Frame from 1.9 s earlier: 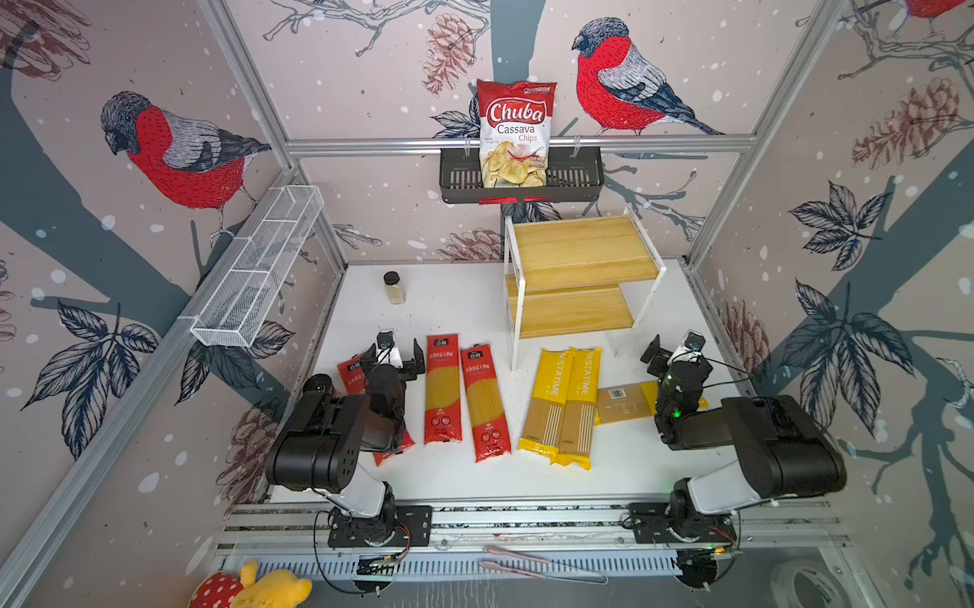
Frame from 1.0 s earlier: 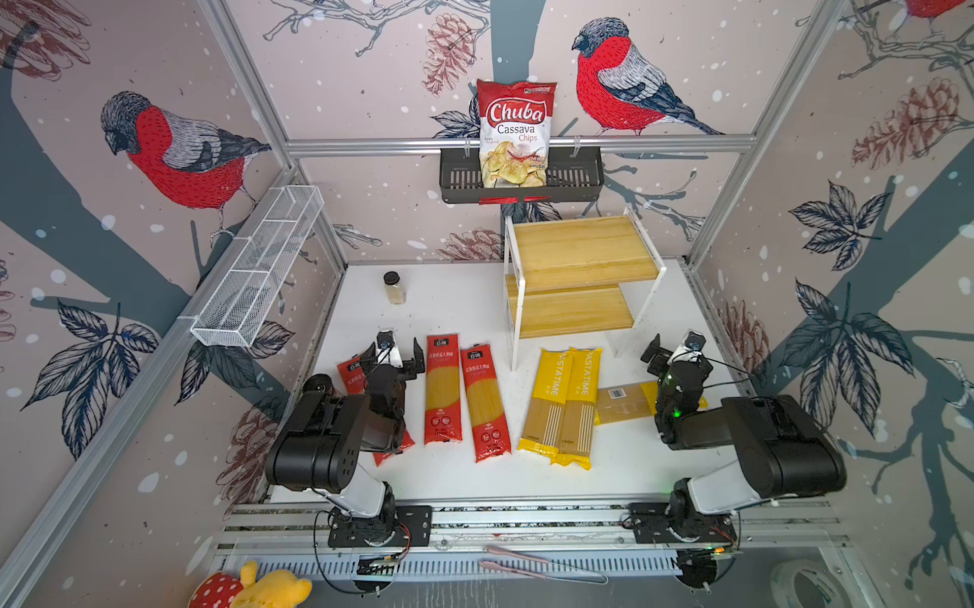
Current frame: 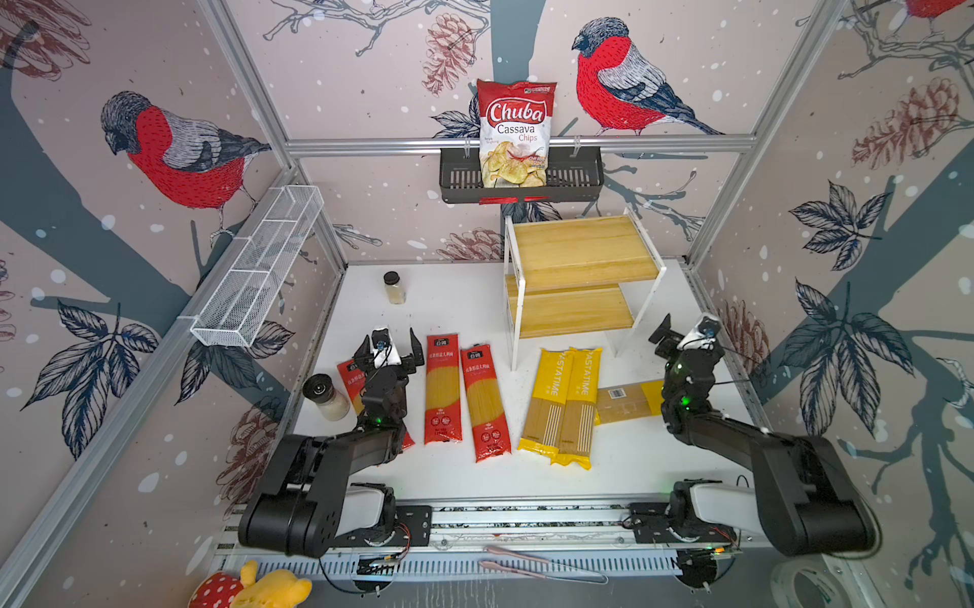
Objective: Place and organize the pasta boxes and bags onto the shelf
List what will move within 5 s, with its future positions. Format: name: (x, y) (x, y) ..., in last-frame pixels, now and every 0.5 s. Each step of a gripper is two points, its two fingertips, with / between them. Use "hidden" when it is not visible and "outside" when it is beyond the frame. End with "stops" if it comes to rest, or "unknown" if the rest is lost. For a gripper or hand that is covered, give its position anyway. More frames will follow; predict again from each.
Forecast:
yellow spaghetti bag: (546, 403) (546, 403) (546, 403) (546, 403) (546, 403) (545, 403) (545, 403) (549, 406) (558, 407) (558, 395) (556, 382)
robot's left gripper: (369, 337)/(410, 330) (365, 334)/(399, 314) (443, 354)/(471, 349) (502, 394)/(524, 396) (517, 403)/(537, 404) (524, 413)/(542, 413) (530, 417)/(538, 416) (532, 416)/(539, 416) (518, 389)/(534, 391) (522, 373)/(539, 380) (536, 362)/(550, 370)
robot's right gripper: (668, 317)/(707, 333) (669, 324)/(696, 349) (594, 382)/(604, 389) (558, 405)/(566, 410) (563, 401)/(574, 408) (550, 401)/(565, 412) (545, 400)/(556, 409) (555, 409)/(555, 410) (565, 413)/(566, 413) (568, 404)/(569, 403) (565, 392)/(565, 391)

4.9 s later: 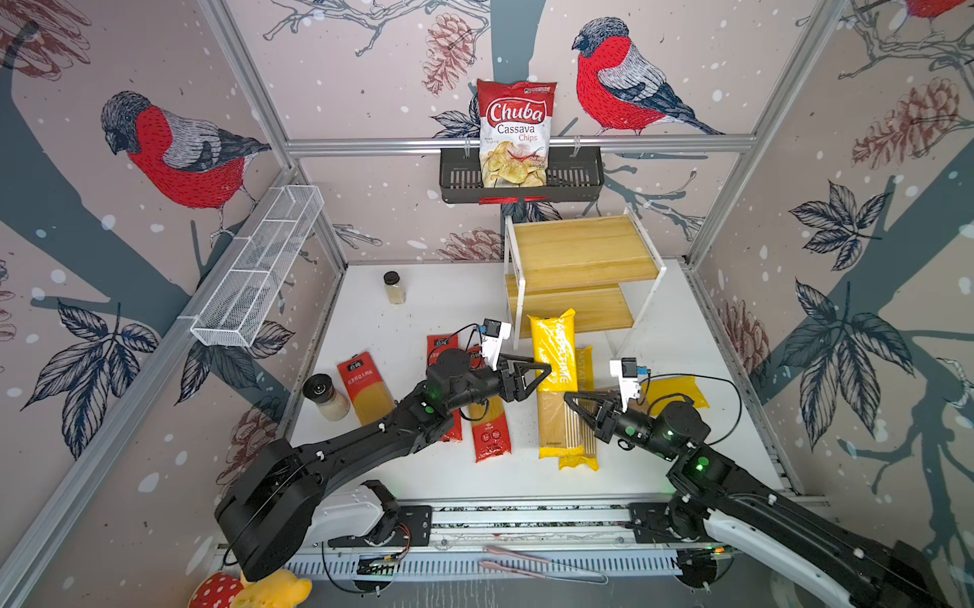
yellow spaghetti bag: (557, 385) (554, 370) (555, 351) (557, 318) (554, 292) (565, 261) (554, 247) (540, 248) stops
robot's left gripper: (535, 362)/(550, 369) (548, 353)/(555, 359) (558, 339)/(561, 342) (550, 286)/(553, 288) (552, 273)/(555, 273) (537, 248)/(543, 246) (478, 272)/(490, 268) (466, 289)/(480, 286) (481, 296)/(495, 294) (490, 299)/(504, 297) (489, 314)/(504, 316)
robot's right gripper: (565, 395)/(566, 394) (560, 385)/(560, 384) (563, 372)/(564, 369) (571, 370)/(573, 361) (572, 351)/(569, 347) (576, 325)/(574, 324) (572, 264)/(572, 268) (549, 274)/(549, 279) (549, 275)/(549, 282) (548, 275)/(548, 281) (558, 294)/(560, 308)

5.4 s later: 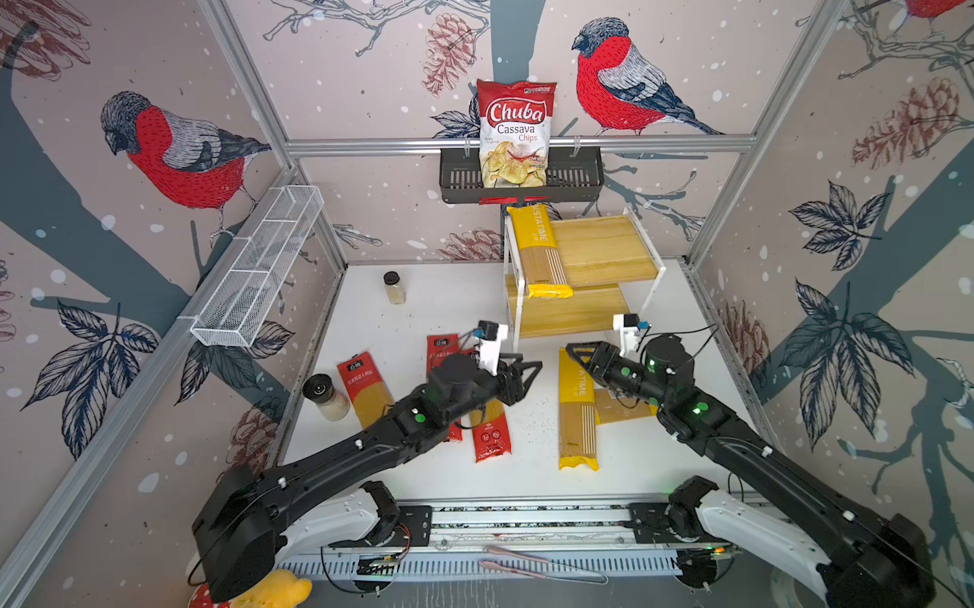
yellow spaghetti bag: (577, 407) (577, 407) (578, 409) (579, 413) (581, 416) (585, 416) (584, 406) (573, 389) (562, 377) (558, 372) (547, 342)
robot's left gripper: (524, 357)/(541, 365) (543, 403)/(561, 411) (540, 399)/(564, 408) (539, 401)/(560, 415) (535, 401)/(554, 413) (531, 386)/(548, 398) (521, 383)/(536, 399) (533, 382)/(545, 402) (554, 386)/(559, 405) (561, 391)/(562, 398) (554, 370)/(556, 375)
robot's right gripper: (568, 347)/(574, 354) (588, 389)/(600, 396) (586, 383)/(601, 390) (577, 383)/(591, 389) (579, 390)/(583, 391) (586, 389)/(587, 389) (587, 388)/(589, 388) (577, 375)/(578, 373) (565, 361)/(565, 359) (564, 357)/(564, 355) (572, 362)/(577, 347)

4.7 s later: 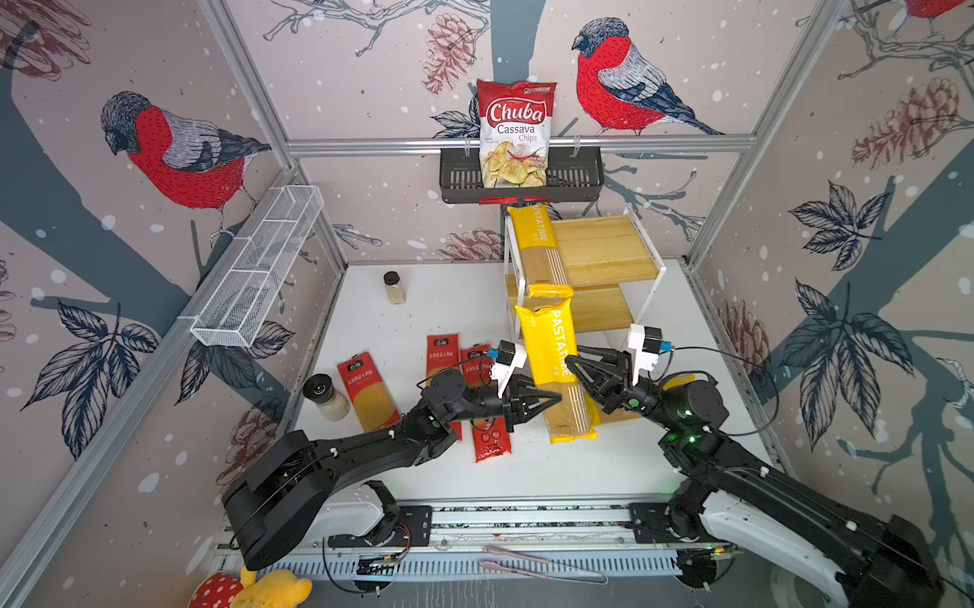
yellow spaghetti bag: (558, 372) (537, 315) (549, 307) (552, 304) (555, 290) (580, 263) (584, 250) (579, 248) stops
robot's left gripper: (559, 390)/(560, 396) (547, 339)/(549, 343) (557, 331)/(559, 335) (561, 329)/(563, 333) (555, 321)/(561, 332) (532, 329)/(542, 343) (525, 345)/(535, 357) (526, 346)/(536, 357) (527, 346)/(537, 357) (527, 348)/(537, 359) (536, 380)/(549, 397)
robot's right gripper: (567, 357)/(569, 349) (574, 365)/(579, 351) (571, 367)/(572, 355) (576, 359)/(575, 354) (581, 349)/(580, 345) (604, 293)/(605, 294) (601, 271)/(601, 275) (598, 277)/(597, 288) (593, 276)/(593, 279) (599, 271)/(598, 284) (596, 326)/(605, 340)

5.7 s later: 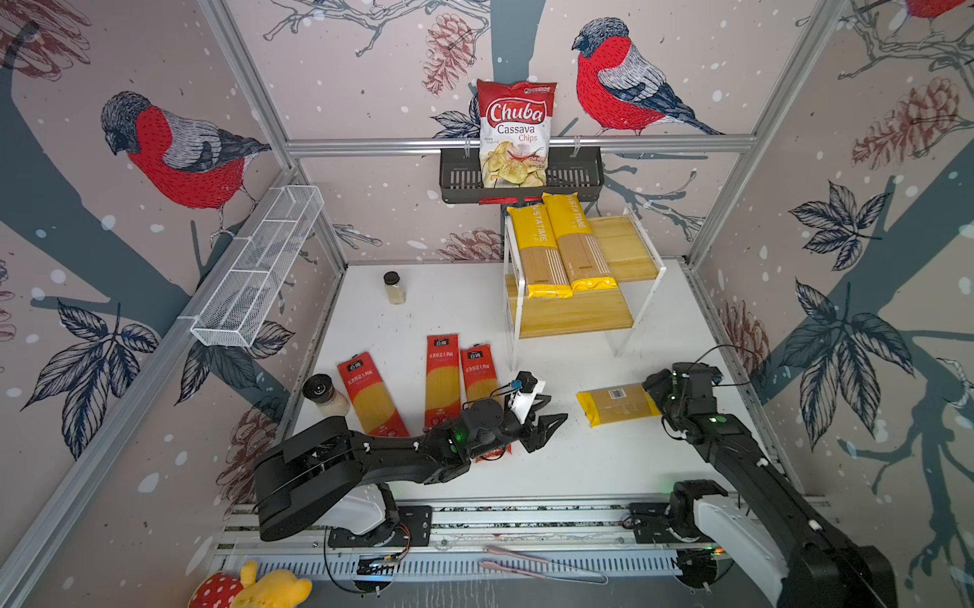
yellow spaghetti bag: (642, 400) (642, 400) (639, 397) (639, 396) (636, 392) (637, 392) (636, 391) (627, 390) (618, 388) (607, 388) (603, 385)
robot's left gripper: (552, 400)/(567, 417) (554, 398)/(569, 415) (554, 398)/(569, 415) (557, 399)/(571, 416) (557, 398)/(571, 415) (559, 398)/(574, 414) (577, 405)/(592, 426) (580, 403)/(601, 436) (563, 402)/(579, 426) (564, 415)/(574, 432) (565, 411)/(571, 420)
robot's right gripper: (649, 378)/(667, 403) (653, 395)/(668, 422) (652, 384)/(663, 410) (651, 389)/(661, 414) (652, 395)/(655, 405) (653, 393)/(653, 394) (649, 382)/(649, 383) (634, 380)/(634, 380) (624, 380)/(624, 380) (606, 382)/(606, 382) (605, 376)/(606, 377)

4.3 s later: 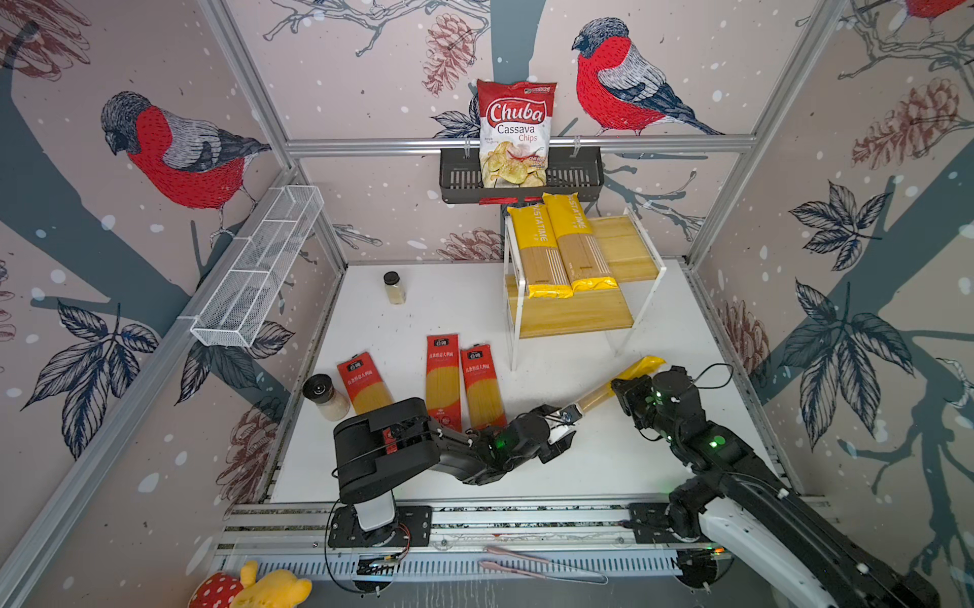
yellow spaghetti bag: (609, 389) (605, 386) (608, 393) (607, 394) (599, 382) (594, 338) (593, 310) (600, 307) (605, 309) (602, 312) (577, 323)
robot's left gripper: (562, 411)/(574, 432) (565, 414)/(572, 424) (563, 416)/(568, 425) (565, 412)/(571, 421) (561, 415)/(567, 423) (559, 390)/(566, 398) (562, 351)/(569, 357) (571, 355)/(577, 361) (580, 363)/(584, 369) (559, 349)/(569, 368) (573, 357)/(583, 371)
robot's right gripper: (613, 381)/(613, 382) (606, 379)/(606, 379) (604, 362)/(606, 370) (625, 331)/(630, 343) (670, 313)/(677, 324) (667, 322)/(673, 332) (625, 330)/(632, 328) (609, 329)/(607, 315) (605, 318)/(603, 312) (594, 318)/(594, 314) (571, 328)/(572, 324)

